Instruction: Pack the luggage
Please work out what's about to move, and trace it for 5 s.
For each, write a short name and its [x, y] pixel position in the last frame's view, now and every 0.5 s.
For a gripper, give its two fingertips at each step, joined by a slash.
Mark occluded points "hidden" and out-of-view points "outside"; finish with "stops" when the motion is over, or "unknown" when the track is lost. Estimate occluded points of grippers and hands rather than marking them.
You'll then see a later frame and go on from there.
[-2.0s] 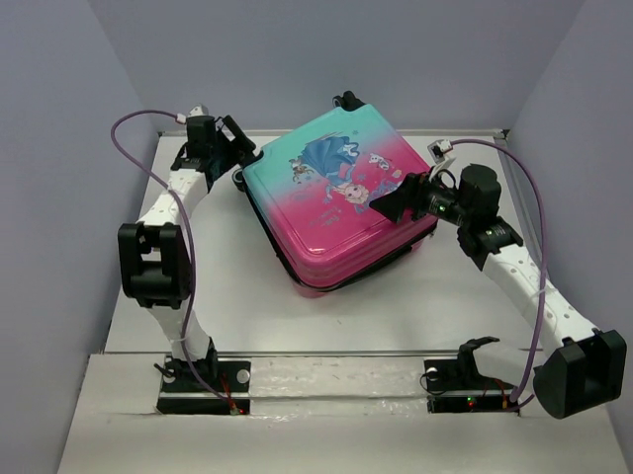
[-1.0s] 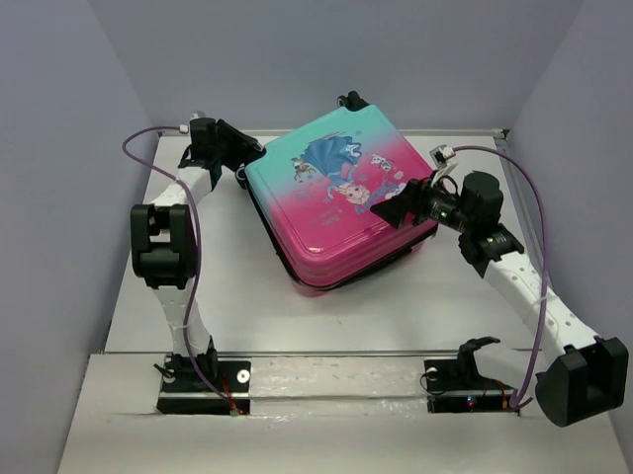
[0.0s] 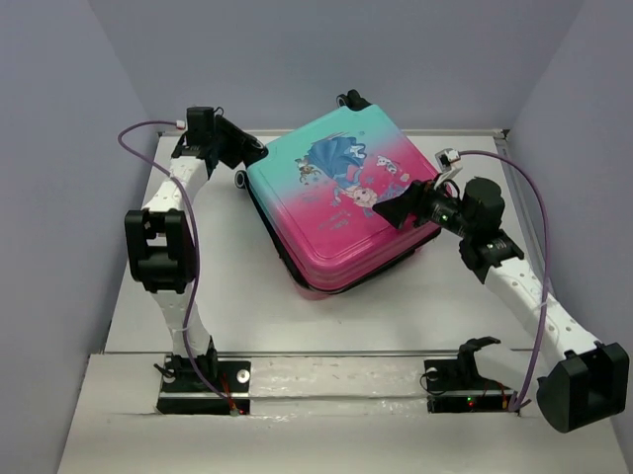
pink and teal suitcase: [340, 197] [342, 199] [339, 196] [335, 200] [334, 205] [333, 207] [332, 206] [323, 198] [319, 195] stops
left gripper: [265, 146]/[255, 161] [265, 143]/[256, 159] [265, 87]/[255, 106] [247, 124]/[239, 142] [237, 148]/[229, 166] [228, 145]/[215, 175] [229, 135]/[216, 167] [348, 280]/[330, 302] [347, 289]/[313, 287] [360, 287]/[316, 286] [348, 288]/[306, 281]
right gripper: [373, 207]/[398, 227] [372, 201]/[396, 221] [376, 186]/[400, 208] [381, 198]/[402, 219] [391, 209]/[411, 233] [405, 266]/[410, 269] [384, 283]/[389, 286] [357, 281]/[362, 286] [370, 261]/[378, 271] [427, 228]/[432, 239] [425, 217]/[432, 228]

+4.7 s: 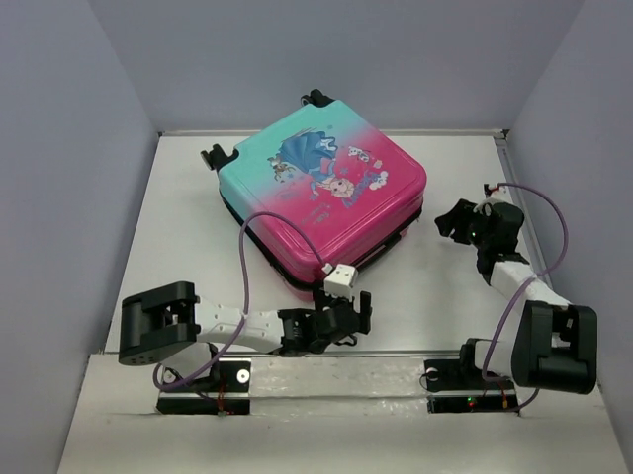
pink and teal suitcase: [319, 195] [314, 189] [310, 185] [310, 185] [310, 185] [310, 185] [307, 182] [309, 181] stops
left gripper: [366, 292]/[320, 287] [335, 285]/[296, 277] [309, 279]/[277, 269] [299, 269]/[273, 267] [285, 243]/[263, 257] [272, 237]/[252, 258] [274, 246]/[254, 263] [287, 255]/[262, 261] [298, 243]/[275, 255] [268, 183]/[249, 200] [230, 111]/[213, 133]
right gripper: [435, 219]/[442, 233] [419, 216]/[425, 225] [404, 215]/[408, 219] [396, 220]/[401, 224] [394, 226]/[398, 229] [393, 227]/[397, 231] [382, 237]/[386, 241] [334, 257]/[337, 261] [299, 273]/[302, 277] [314, 289]/[319, 293] [339, 305]/[344, 309]

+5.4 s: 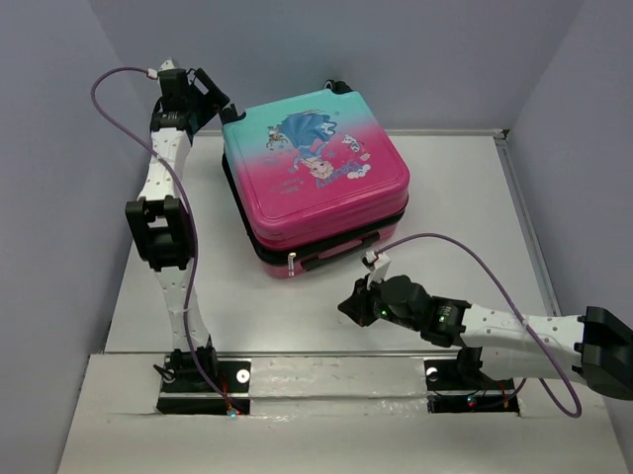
left gripper: [230, 102]/[215, 119] [242, 98]/[227, 119] [242, 92]/[232, 116] [232, 103]/[227, 122] [215, 119]/[210, 139] [210, 154]/[205, 174] [210, 153]/[205, 172] [210, 149]/[204, 168] [210, 147]/[204, 167] [205, 150]/[196, 178] [271, 219]/[250, 239]
right gripper: [337, 306]/[342, 310] [335, 307]/[343, 313] [331, 304]/[347, 316] [341, 281]/[356, 294] [359, 247]/[373, 257] [375, 235]/[387, 245] [364, 250]/[378, 259] [349, 261]/[366, 271] [347, 265]/[364, 275] [345, 263]/[361, 272] [341, 265]/[350, 271]

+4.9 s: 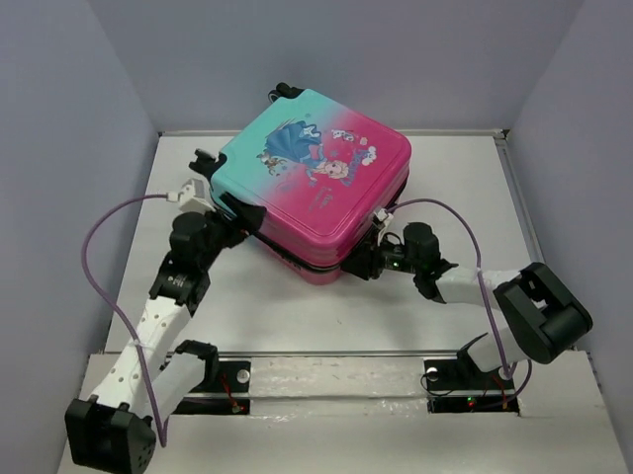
pink and teal suitcase: [311, 184] [311, 184] [314, 183] [315, 183] [317, 186] [318, 186] [318, 185] [320, 189] stops
left gripper: [266, 210]/[245, 234] [301, 260]/[279, 265] [321, 262]/[300, 267] [316, 244]/[297, 255] [298, 216]/[276, 235] [331, 258]/[308, 268] [311, 226]/[288, 241] [239, 151]/[222, 178] [225, 155]/[212, 180] [225, 153]/[216, 175] [220, 165]/[214, 186]
right gripper: [341, 266]/[351, 272] [342, 268]/[346, 272] [339, 276]/[343, 279] [334, 276]/[338, 279] [328, 284]/[331, 287] [317, 284]/[320, 287] [312, 280]/[315, 283] [329, 287]/[332, 291] [333, 292]/[339, 299] [336, 305]/[351, 325] [367, 258]/[382, 283]

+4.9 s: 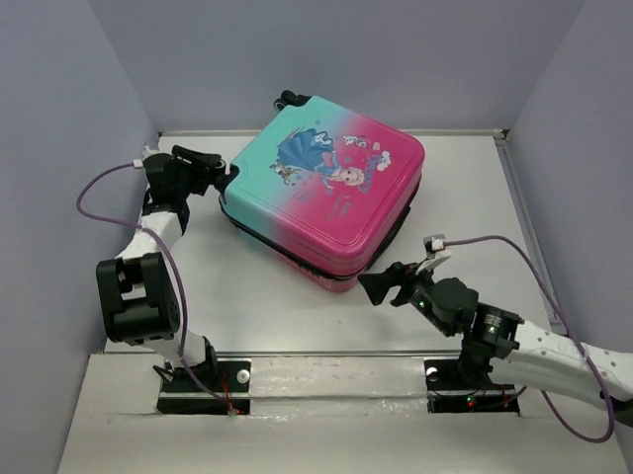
pink and teal suitcase: [320, 191] [318, 200] [314, 202] [312, 194] [312, 192] [312, 192] [312, 191] [313, 191] [318, 191] [326, 191] [349, 186]
left gripper: [222, 157]/[215, 178] [217, 186]/[214, 207] [216, 207]/[218, 230] [223, 214]/[224, 237] [225, 212]/[226, 236] [225, 210]/[226, 235] [225, 212]/[226, 236] [226, 213]/[228, 237] [233, 214]/[236, 237] [252, 219]/[252, 242] [317, 227]/[304, 251]
right gripper: [358, 276]/[375, 302] [393, 207]/[402, 229] [379, 172]/[395, 184] [365, 147]/[386, 155] [387, 216]/[398, 221] [389, 256]/[398, 264] [382, 257]/[392, 267] [364, 261]/[368, 265] [310, 275]/[314, 278] [299, 281]/[303, 284] [326, 285]/[330, 288]

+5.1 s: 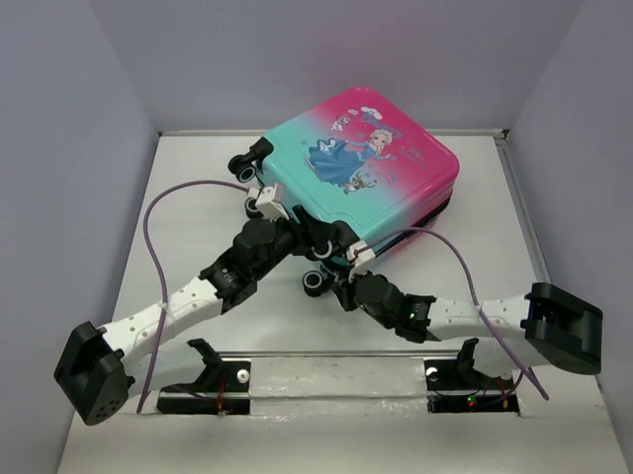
pink and teal suitcase: [354, 185] [364, 187] [366, 193] [366, 193] [366, 193] [359, 197] [348, 197] [332, 190] [315, 184] stops
left gripper: [332, 228]/[316, 253] [341, 210]/[316, 226] [263, 174]/[237, 184] [278, 161]/[256, 184] [279, 161]/[260, 184] [273, 179]/[252, 192] [264, 191]/[241, 197] [249, 193]/[225, 199] [233, 196]/[210, 201] [238, 188]/[207, 192] [240, 189]/[211, 192]
right gripper: [333, 285]/[337, 288] [347, 291]/[350, 294] [345, 316]/[364, 337] [337, 331]/[358, 351] [342, 326]/[362, 347] [384, 285]/[394, 303] [404, 259]/[410, 277] [393, 258]/[404, 275] [381, 256]/[398, 274] [379, 258]/[398, 277] [380, 260]/[400, 279]

